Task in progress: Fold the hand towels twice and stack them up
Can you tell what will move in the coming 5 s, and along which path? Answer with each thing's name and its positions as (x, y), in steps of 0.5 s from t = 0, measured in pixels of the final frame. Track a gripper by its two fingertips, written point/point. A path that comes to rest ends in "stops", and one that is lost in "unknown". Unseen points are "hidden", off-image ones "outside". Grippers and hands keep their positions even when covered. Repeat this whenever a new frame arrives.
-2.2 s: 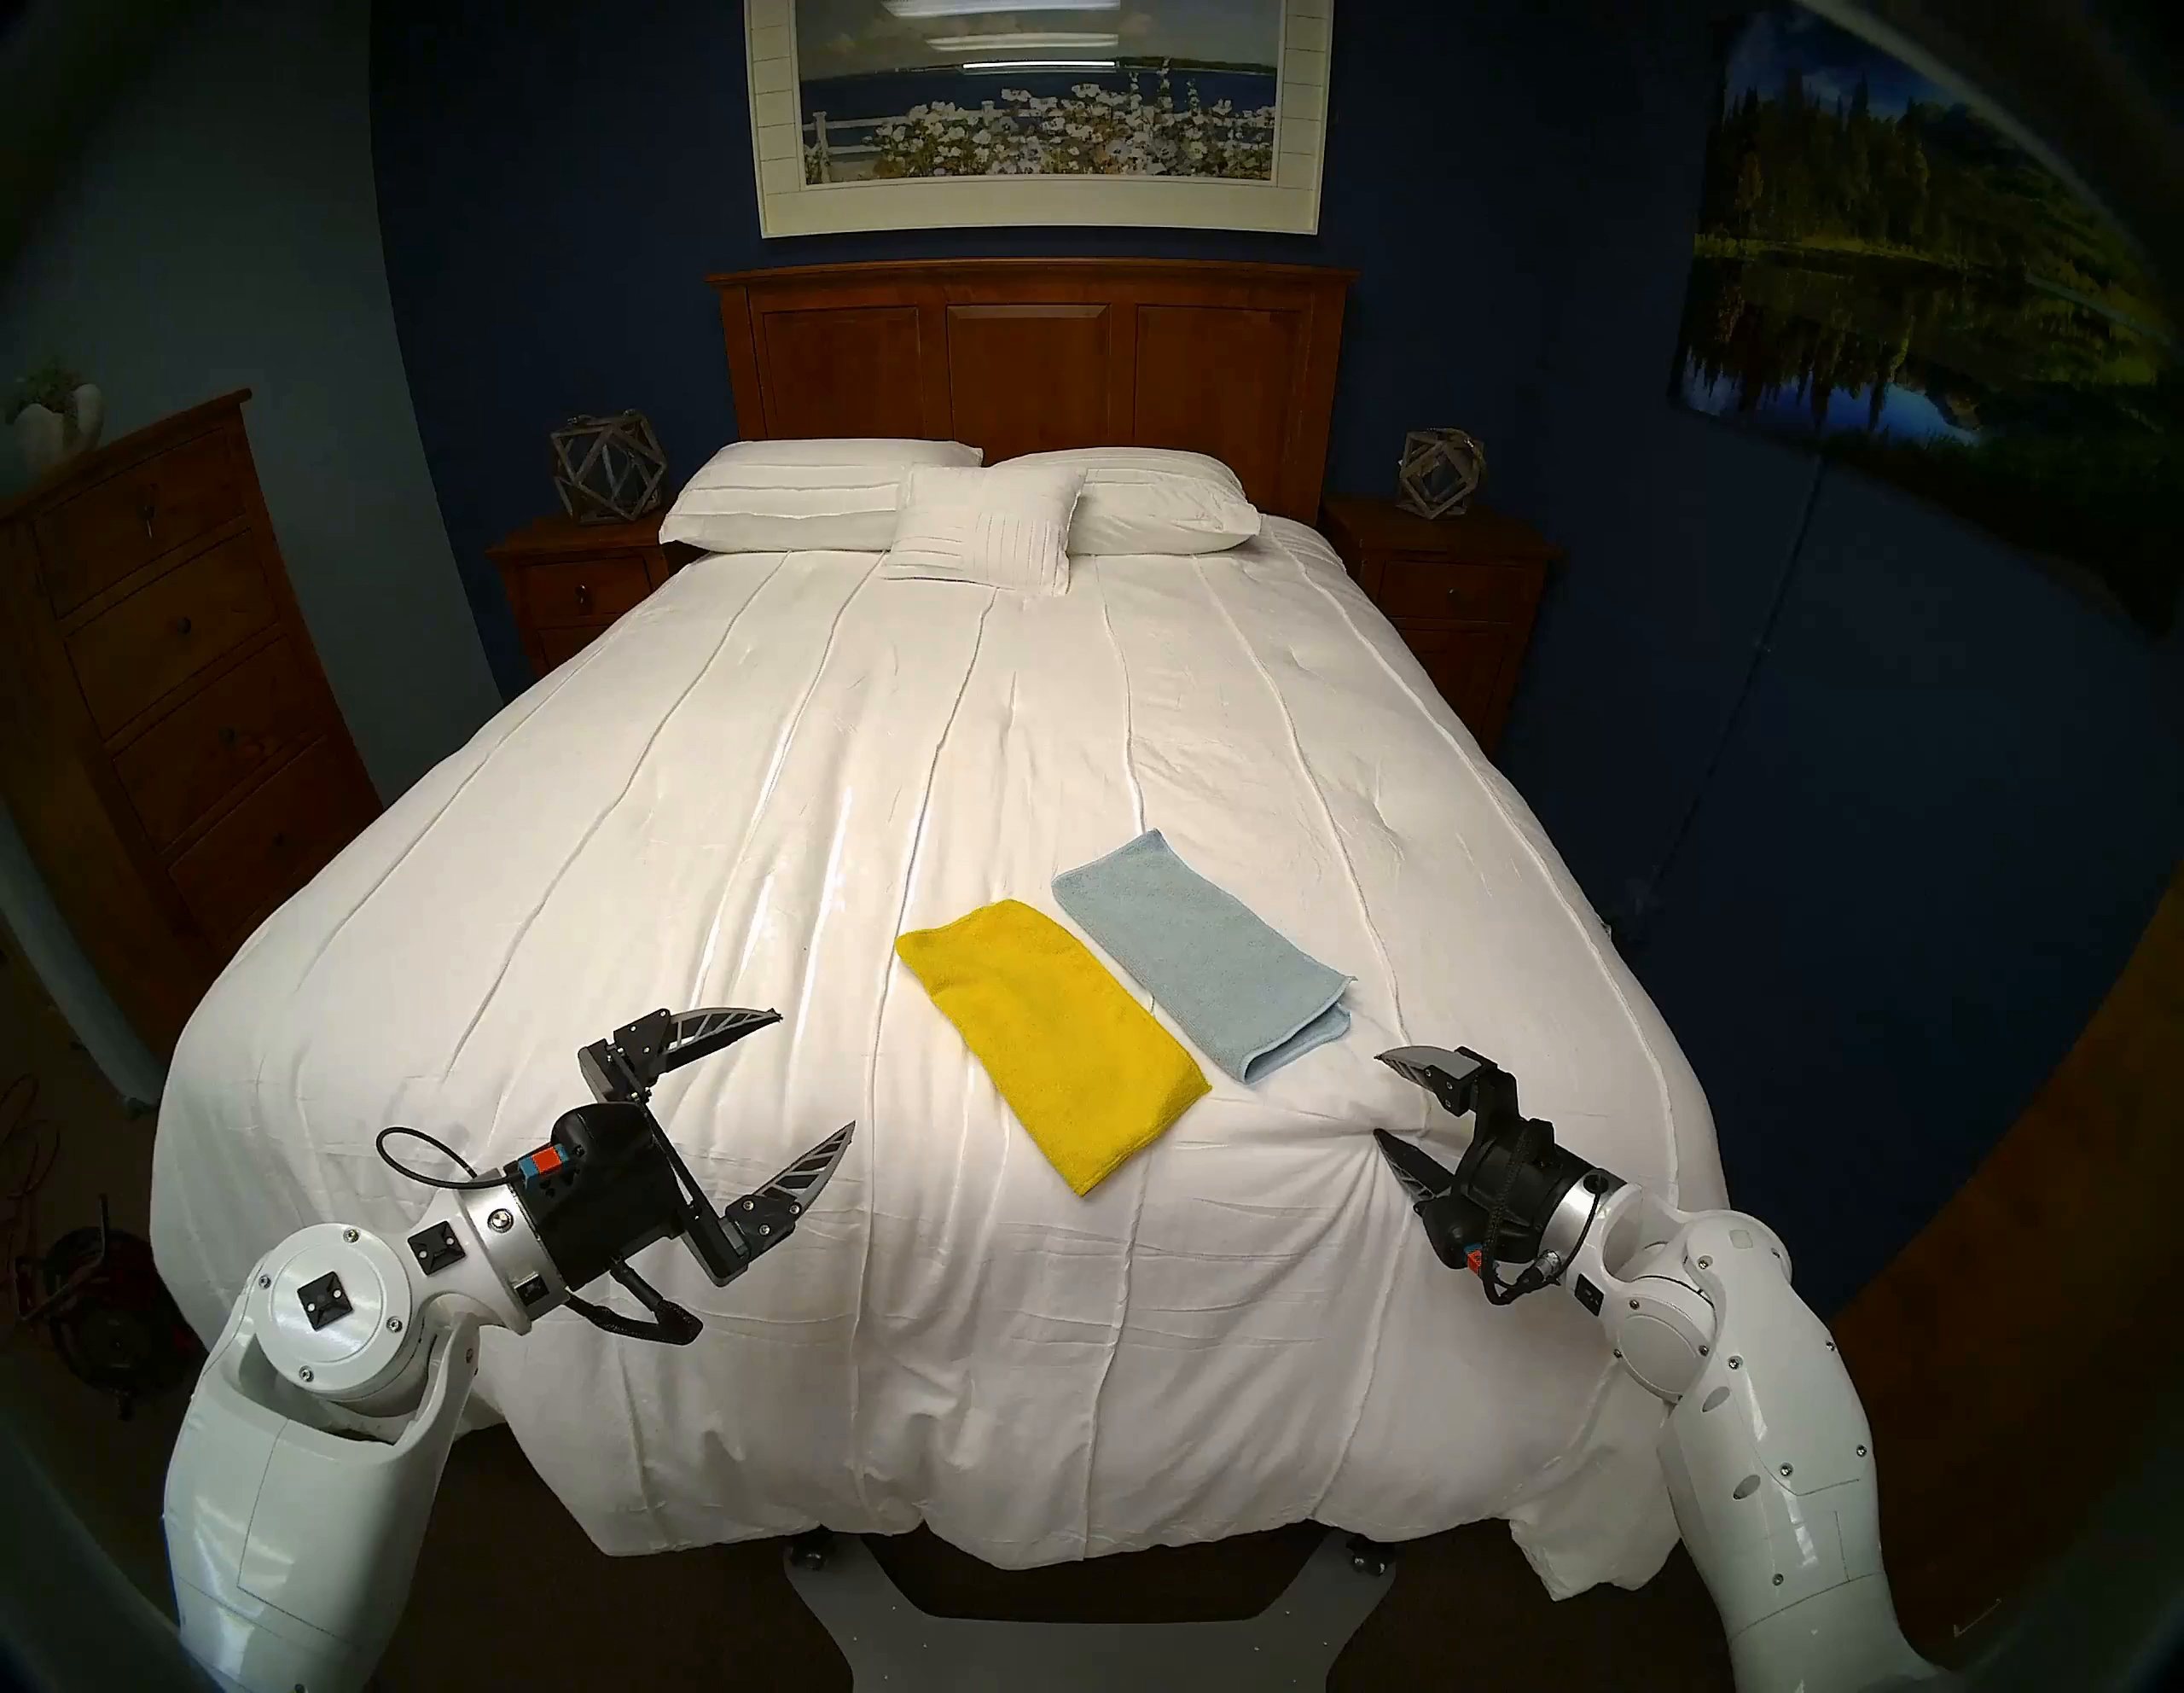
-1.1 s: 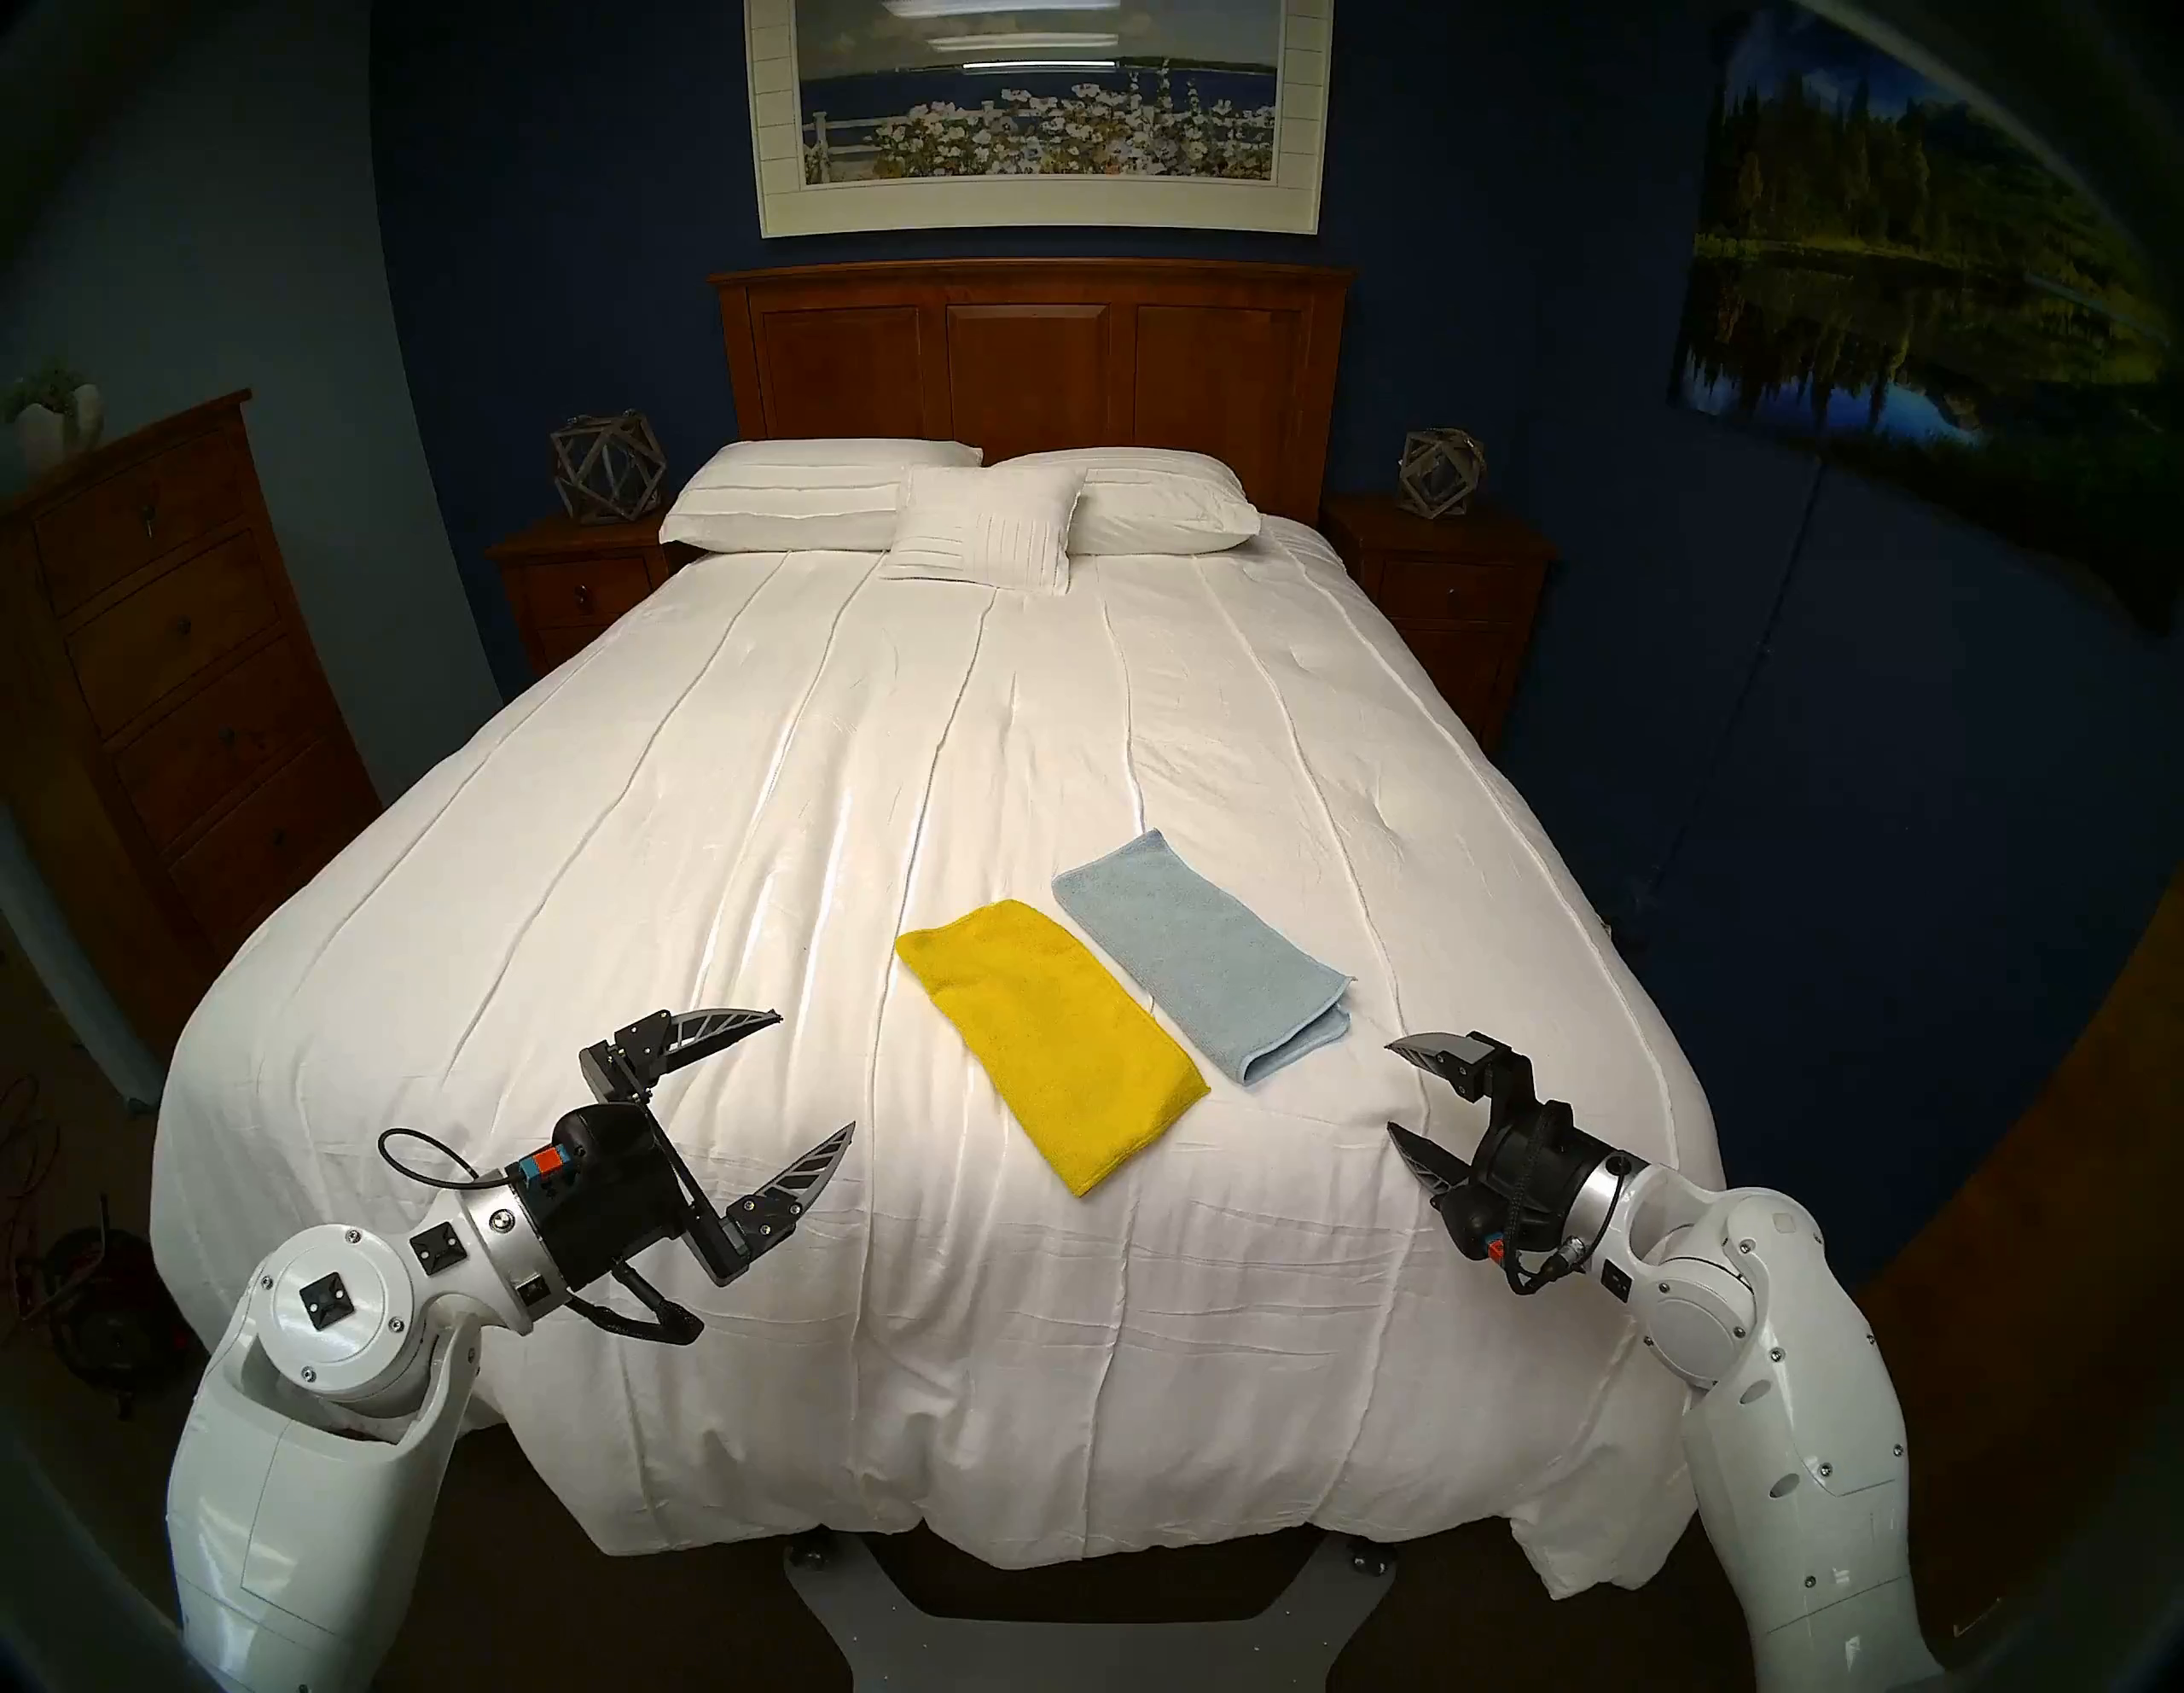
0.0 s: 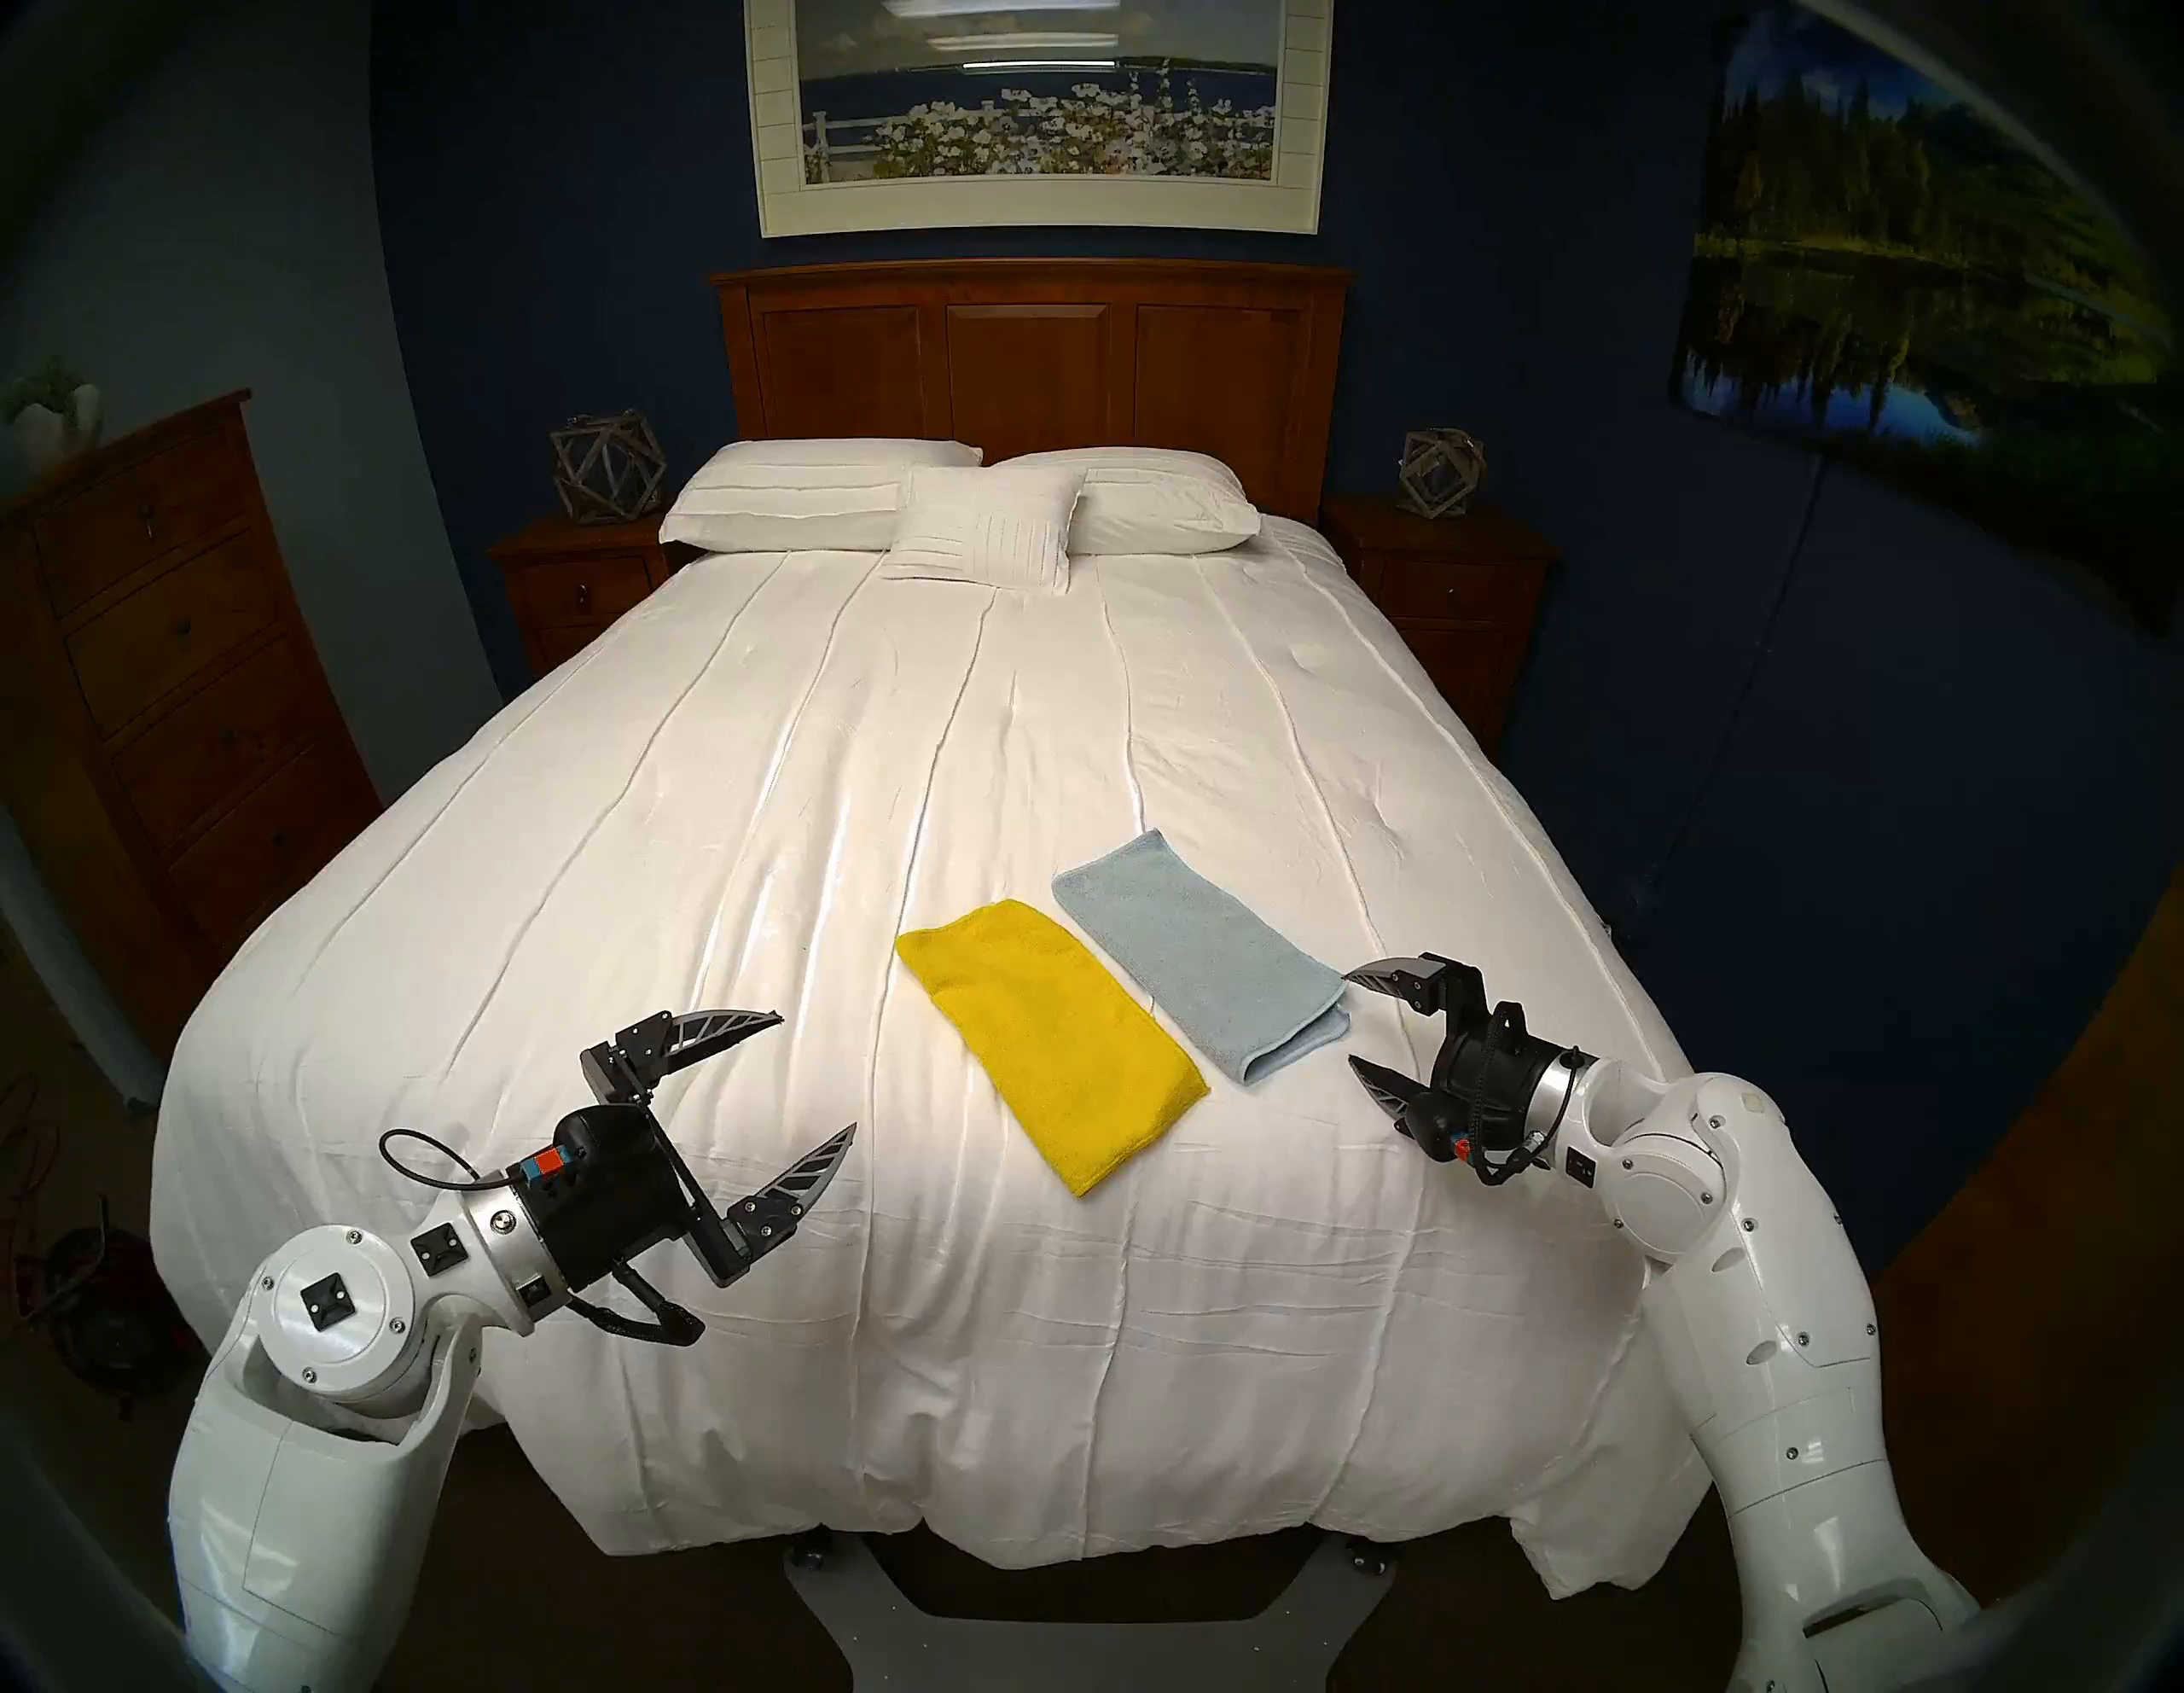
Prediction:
light blue hand towel: (1201, 956) (1201, 956) (1201, 956) (1205, 957) (1222, 963) (1239, 969) (1252, 983) (1266, 997) (1247, 986) stops
robot's right gripper: (1344, 975)/(1349, 1058) (1345, 963)/(1349, 1047) (1284, 977)/(1295, 1059) (1277, 961)/(1287, 1043) (1268, 971)/(1277, 1030) (1332, 1011)/(1333, 1014) (1421, 1060)/(1421, 1063) (1339, 1010)/(1340, 1014) (1289, 967)/(1289, 971) (1259, 936)/(1259, 940) (1245, 908)/(1251, 932)

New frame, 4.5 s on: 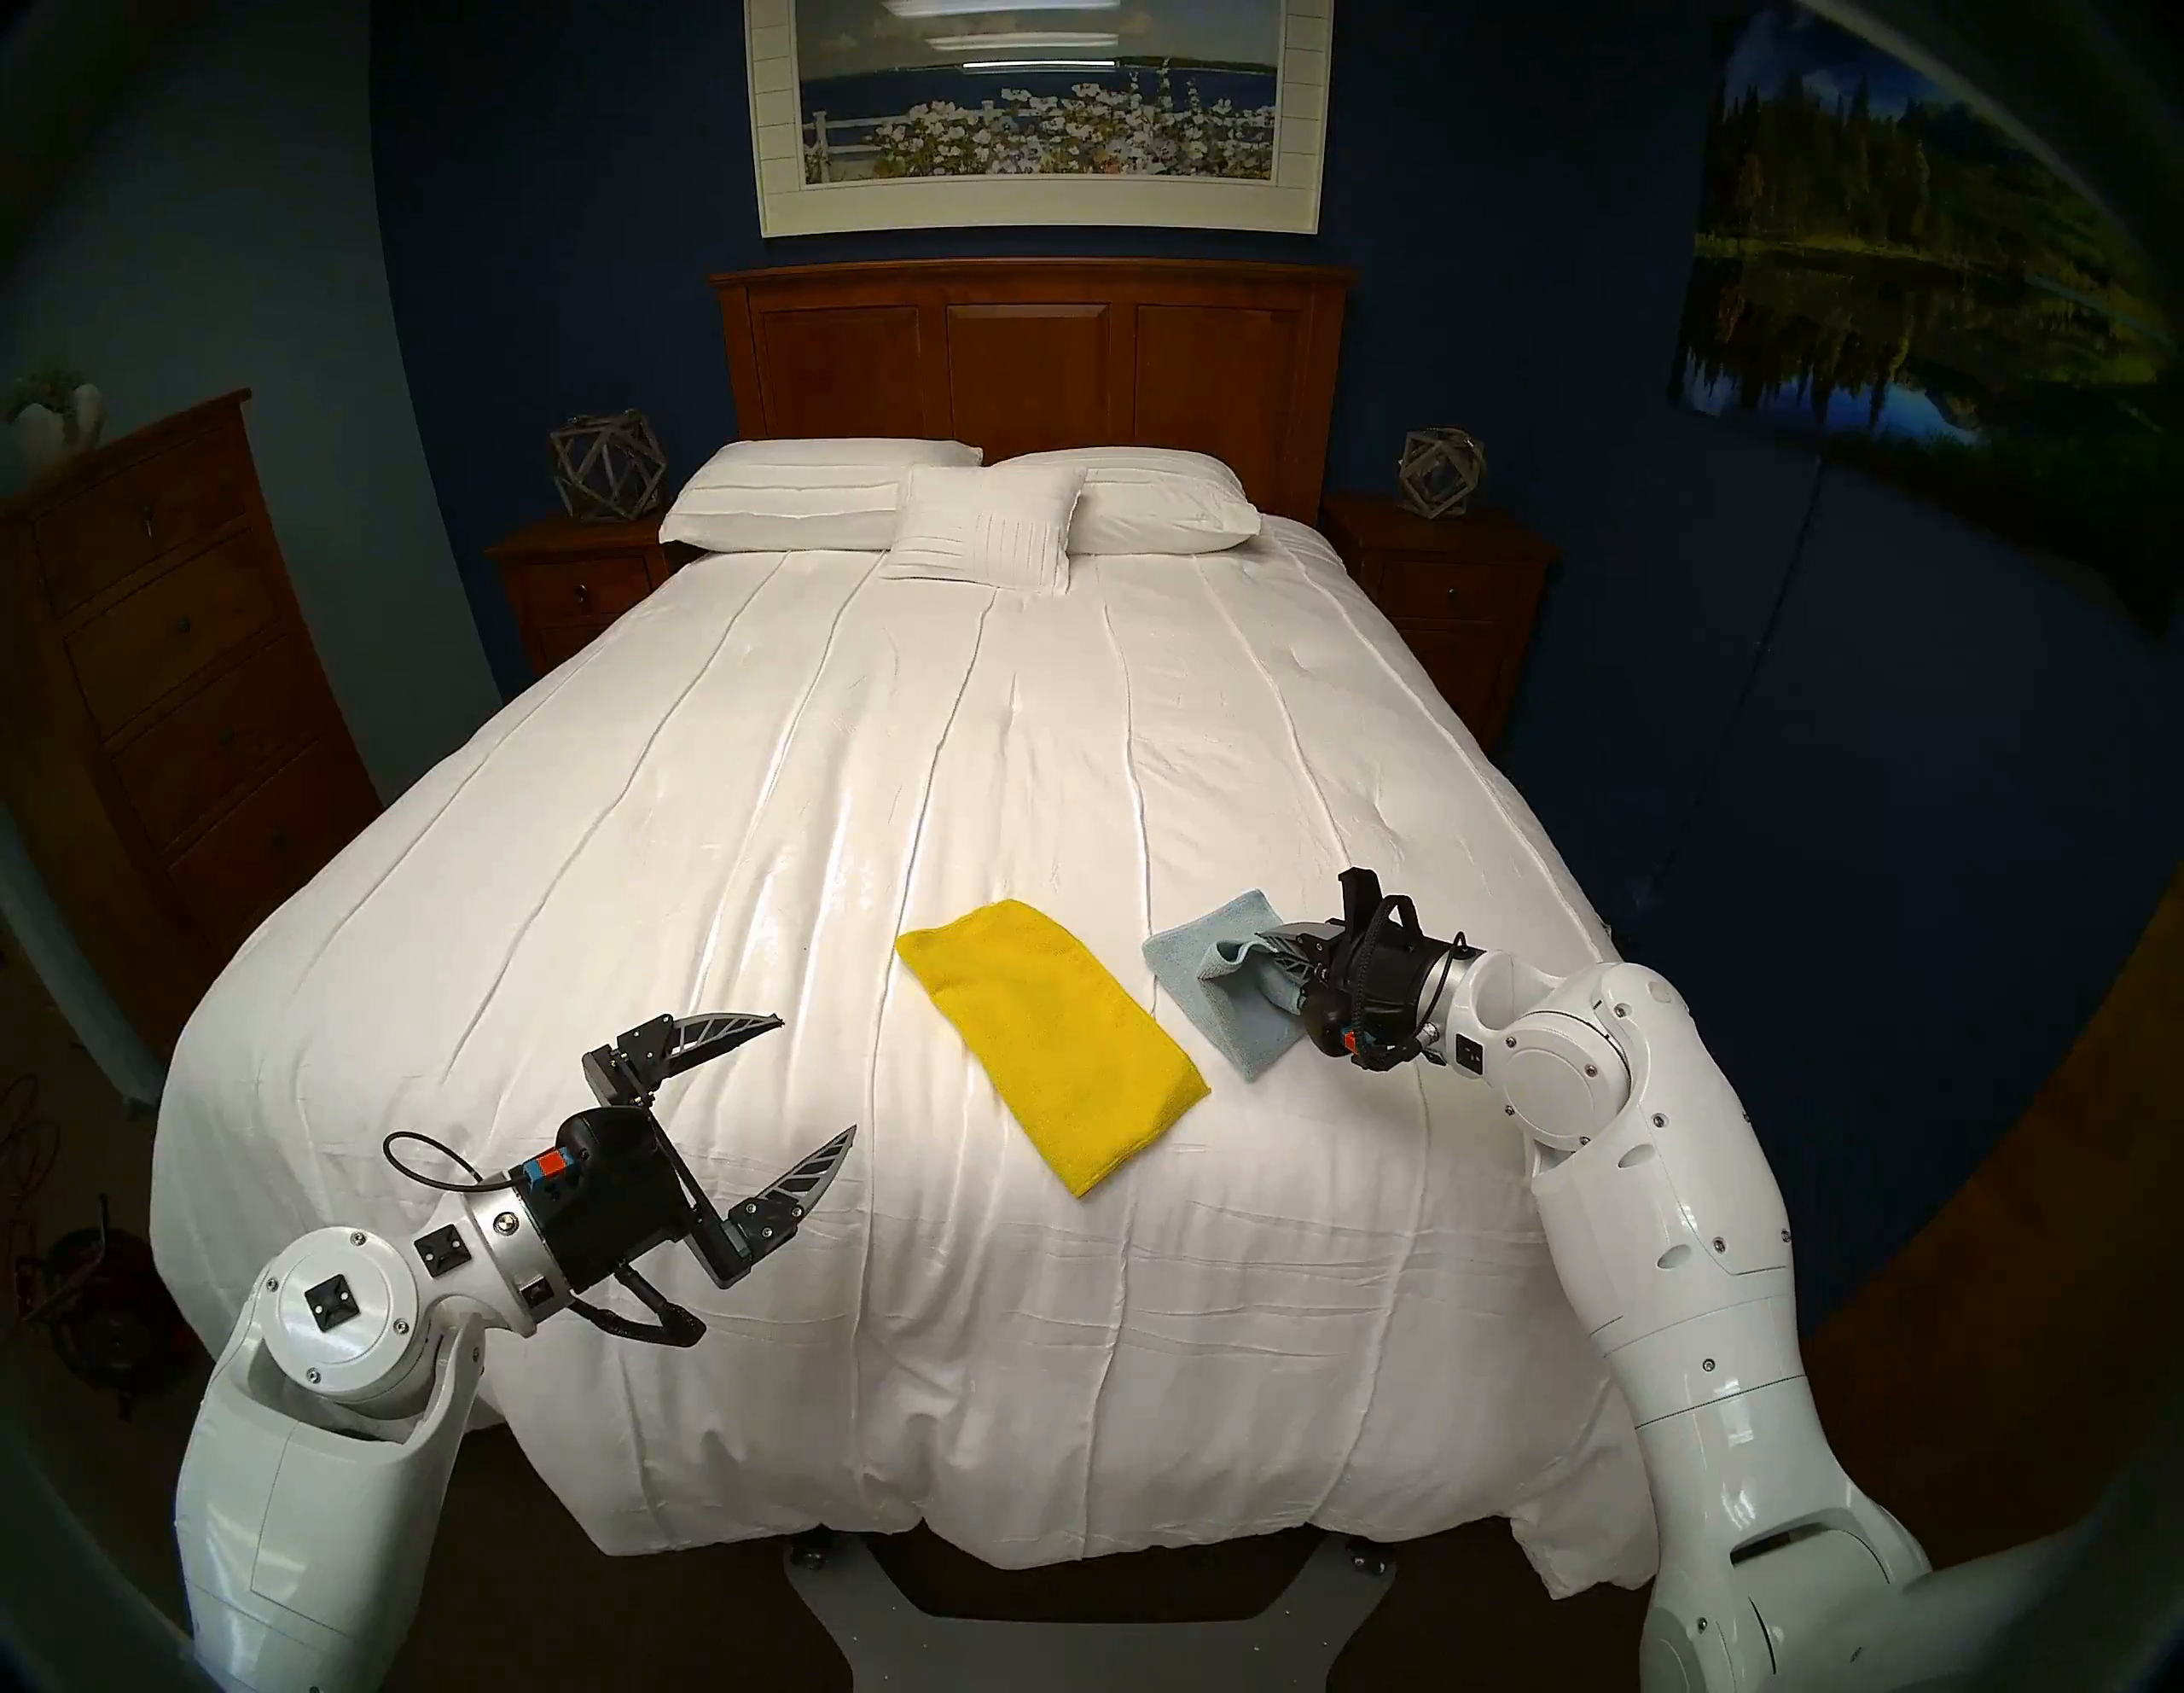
robot's right gripper: (1259, 936)/(1259, 940) (1245, 908)/(1251, 932) (1223, 853)/(1246, 932) (1174, 858)/(1204, 934) (1201, 795)/(1226, 875) (1218, 836)/(1241, 919) (1195, 853)/(1228, 928) (1223, 829)/(1262, 906) (1203, 813)/(1241, 891) (1198, 832)/(1241, 907) (1207, 842)/(1252, 918)

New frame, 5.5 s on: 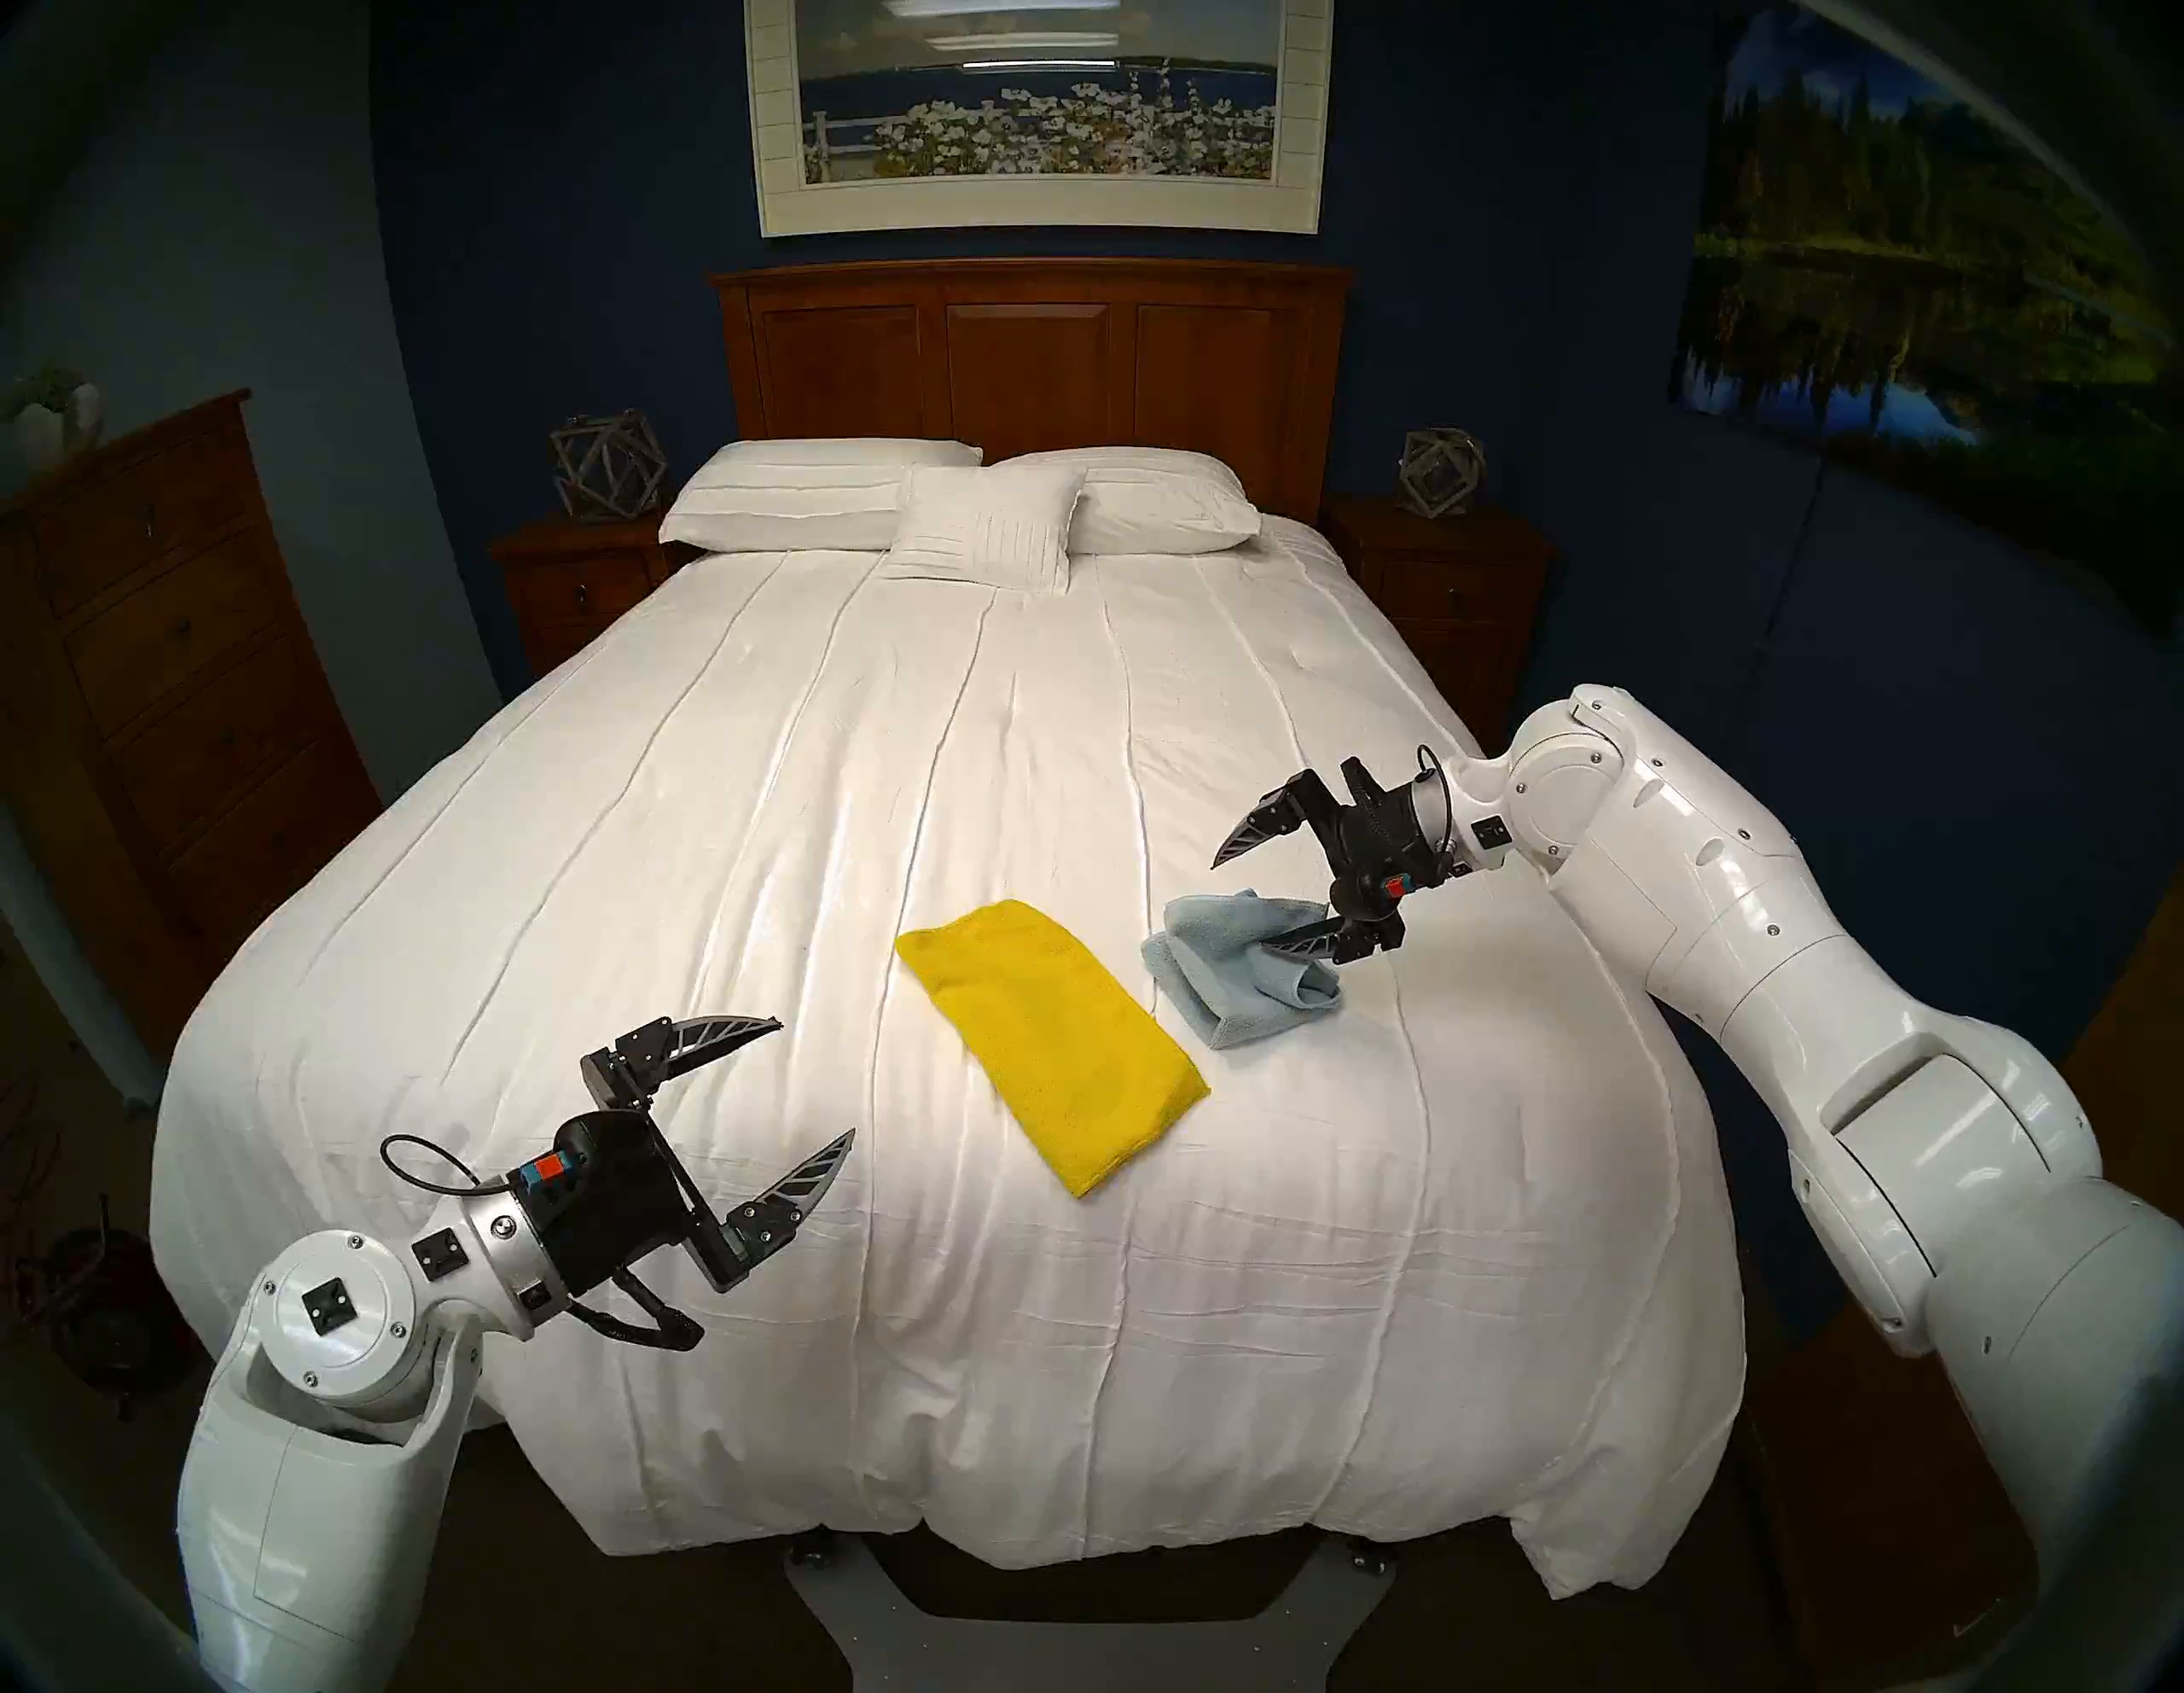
robot's right gripper: (1213, 867)/(1262, 943) (1215, 863)/(1267, 942) (1261, 875)/(1311, 965) (1280, 929)/(1319, 1029) (1203, 1022)/(1252, 1108) (1154, 1013)/(1202, 1092) (1132, 1031)/(1177, 1116) (1129, 1054)/(1171, 1142) (1112, 1067)/(1154, 1151) (1090, 1035)/(1130, 1119) (1094, 1060)/(1139, 1144)

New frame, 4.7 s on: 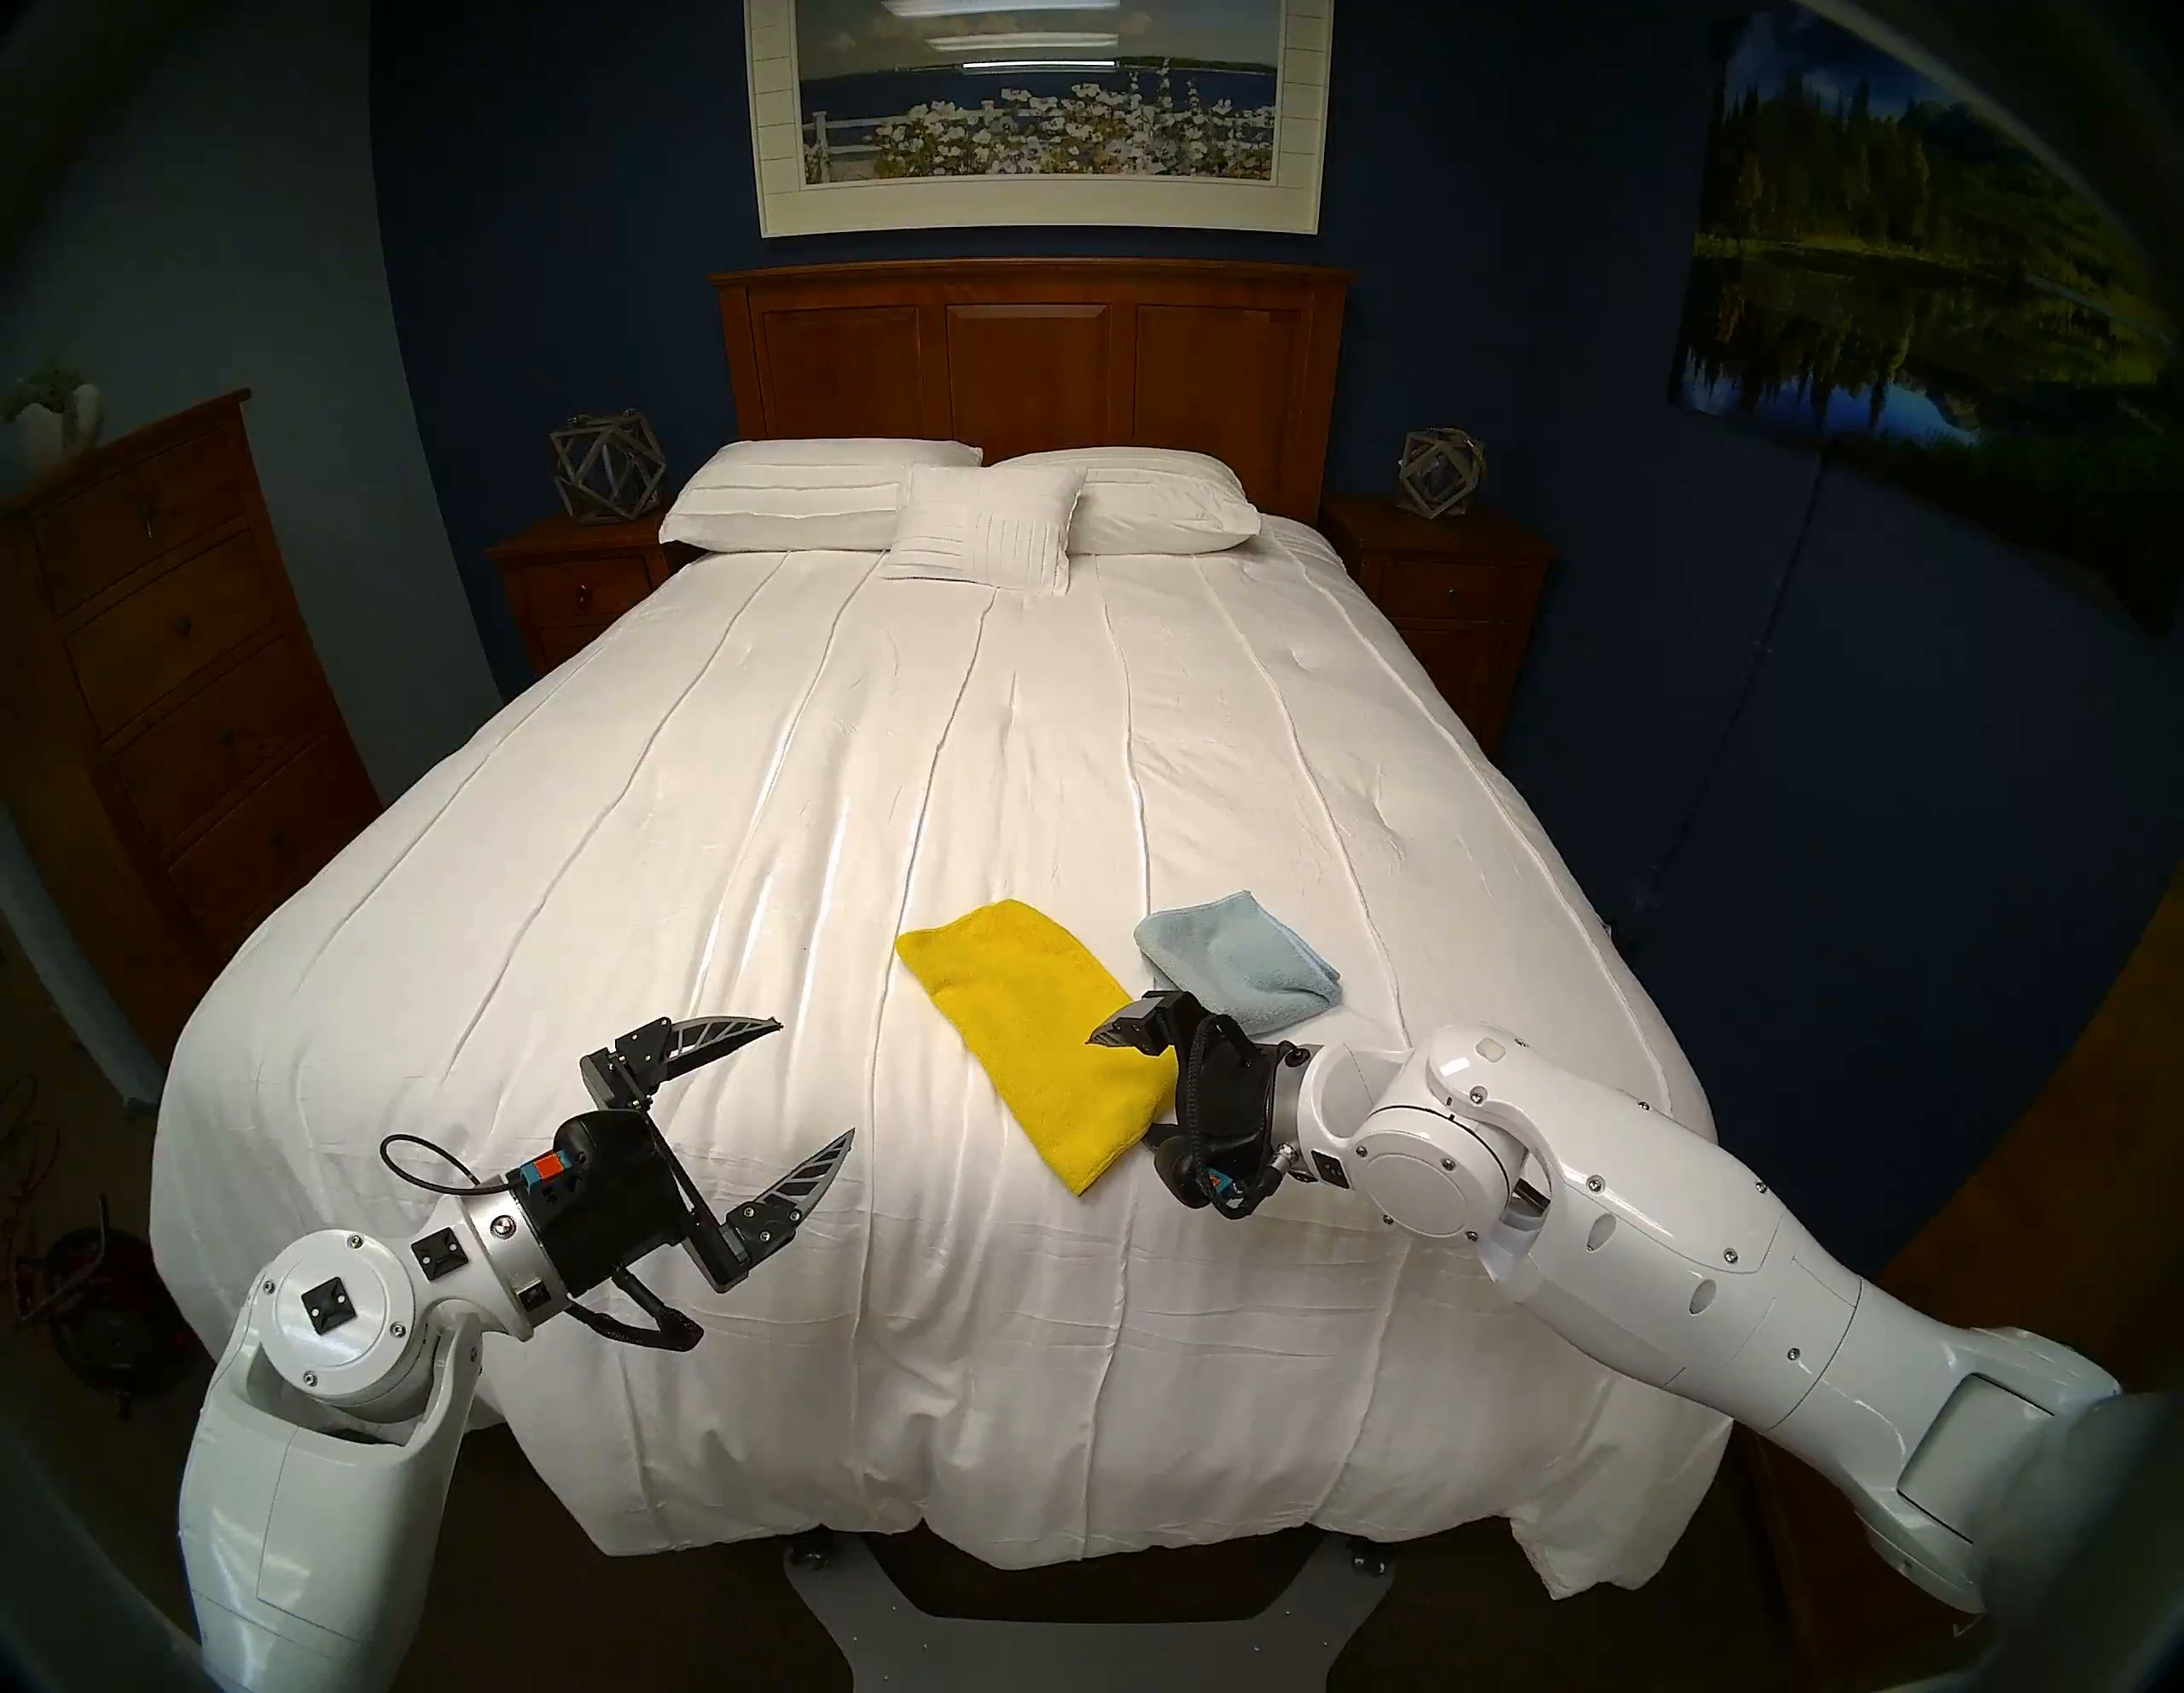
yellow hand towel: (1054, 1038) (1048, 1027) (1082, 1040) (1122, 1061) (1119, 1053) (1093, 1037) (1075, 1027) stops
robot's right gripper: (1089, 1043)/(1131, 1128) (1113, 1076)/(1140, 1126) (1170, 1103)/(1172, 1107) (1251, 1106)/(1253, 1109) (1224, 1064)/(1225, 1068) (1170, 1010)/(1172, 1013) (1110, 973)/(1112, 976) (1047, 959)/(1048, 962) (1016, 953)/(1019, 957) (979, 946)/(998, 972) (1012, 915)/(1064, 988)

